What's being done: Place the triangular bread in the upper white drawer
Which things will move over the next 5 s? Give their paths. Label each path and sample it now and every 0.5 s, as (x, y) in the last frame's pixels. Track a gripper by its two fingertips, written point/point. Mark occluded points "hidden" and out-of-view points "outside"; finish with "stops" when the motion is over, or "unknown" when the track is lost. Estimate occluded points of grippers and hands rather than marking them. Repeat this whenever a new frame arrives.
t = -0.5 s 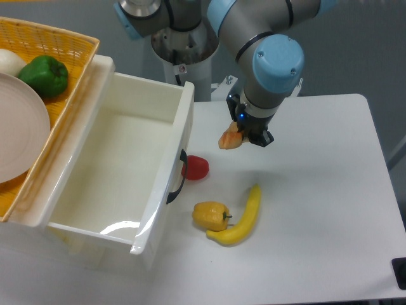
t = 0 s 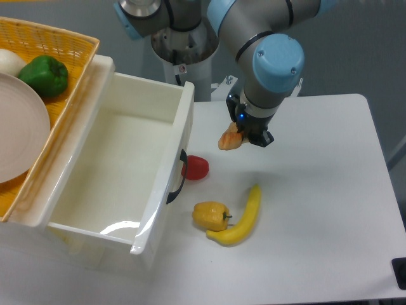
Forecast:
triangular bread: (233, 137) (232, 137) (231, 137) (228, 135) (211, 130) (184, 125) (149, 125) (130, 126) (118, 126) (117, 132) (122, 141)
gripper: (239, 141)/(234, 135) (240, 140)/(235, 135) (235, 144)/(229, 139) (233, 138)/(225, 133) (220, 132)/(210, 127) (193, 126)/(183, 121) (151, 126)/(141, 120) (137, 127)/(127, 121) (123, 126)/(112, 119) (129, 131)/(106, 116) (136, 132)/(108, 114)

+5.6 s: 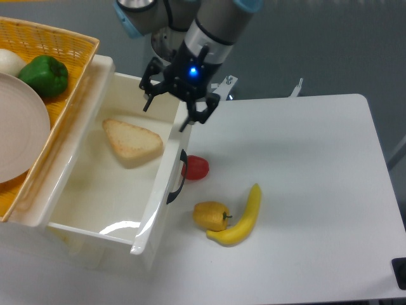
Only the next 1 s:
gripper: (172, 129)/(141, 111) (209, 131)/(170, 113) (234, 134)/(194, 120)

